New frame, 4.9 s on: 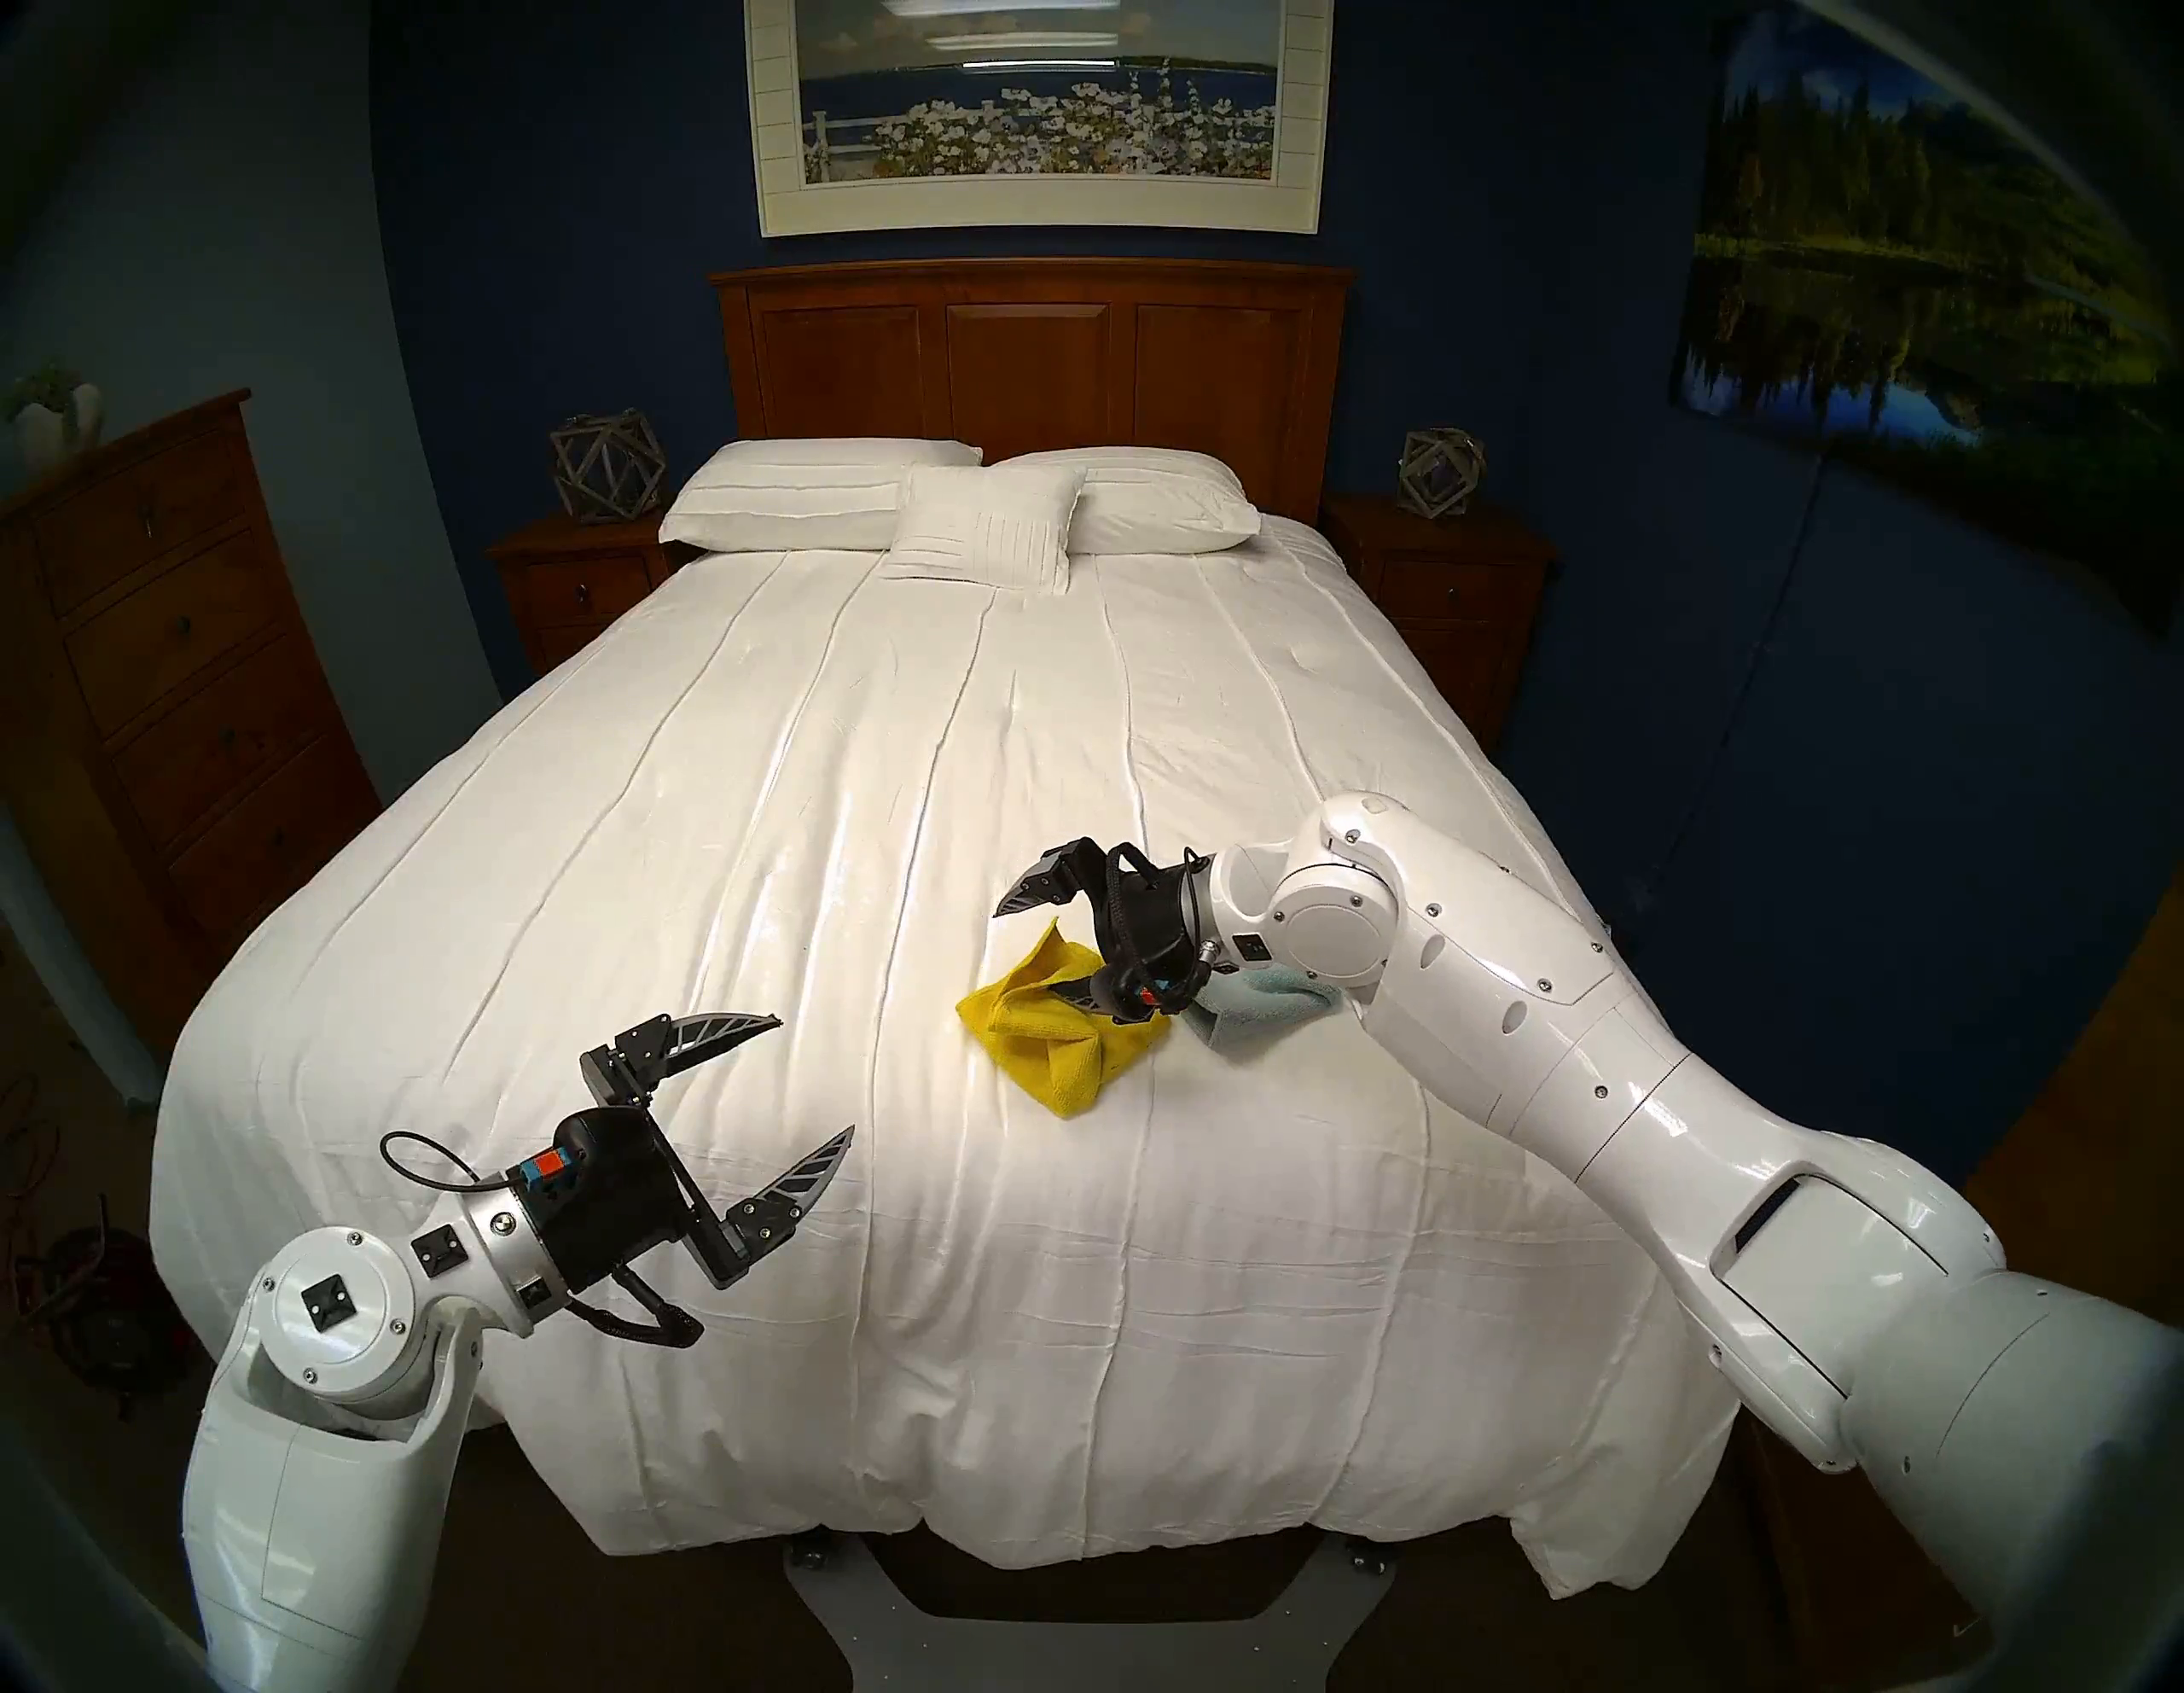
robot's right gripper: (996, 917)/(1050, 990) (1042, 928)/(1095, 1003) (1055, 967)/(1110, 1044) (1043, 973)/(1096, 1048) (1001, 989)/(1057, 1065) (976, 1031)/(1033, 1106) (1031, 1001)/(1087, 1080) (1084, 1011)/(1134, 1090) (1071, 1005)/(1117, 1084) (1052, 986)/(1096, 1064) (1036, 993)/(1076, 1060)

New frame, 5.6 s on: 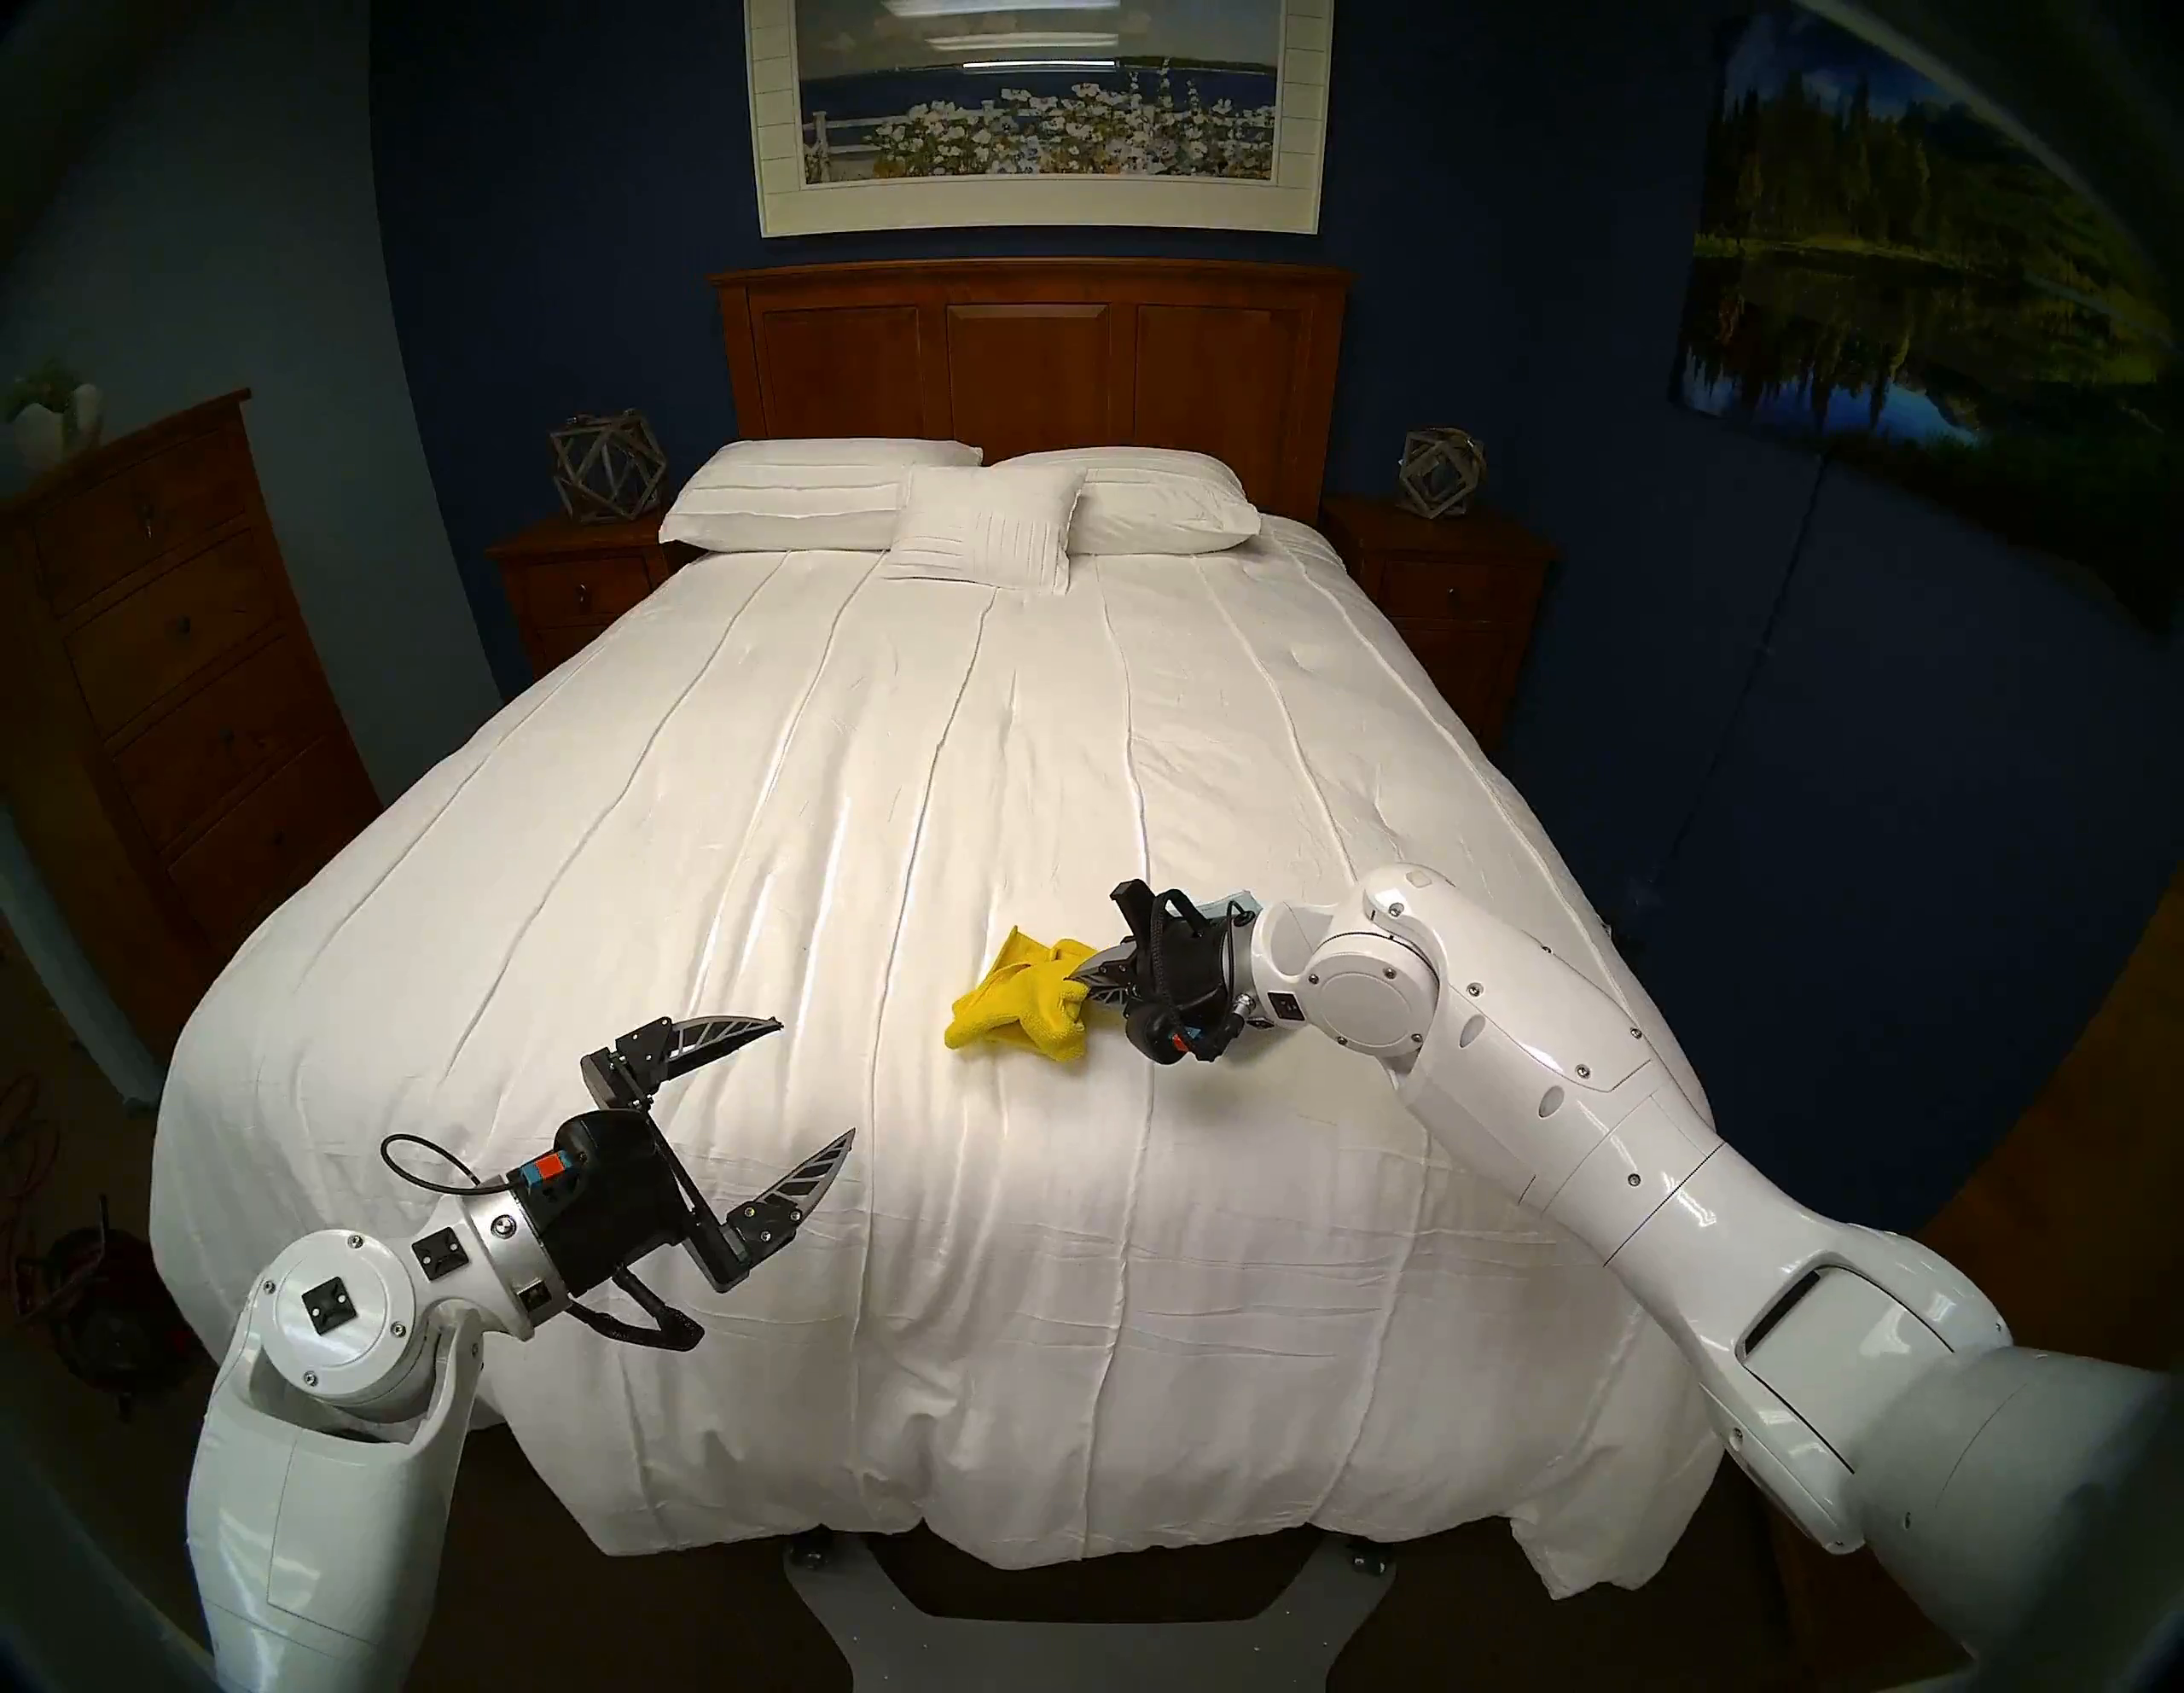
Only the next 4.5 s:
yellow hand towel: (1041, 993) (1065, 911) (1099, 826) (1133, 843) (1167, 860) (1198, 884) (1208, 901) (1215, 952) (1223, 966) (1232, 980)
robot's right gripper: (1070, 979)/(1072, 982) (1090, 884)/(1092, 887) (1120, 800)/(1121, 803) (1148, 756)/(1149, 759) (1192, 824)/(1193, 827) (1227, 860)/(1228, 863) (1244, 881)/(1245, 884) (1253, 948)/(1254, 951) (1268, 981)/(1270, 983) (1266, 993)/(1274, 1009)

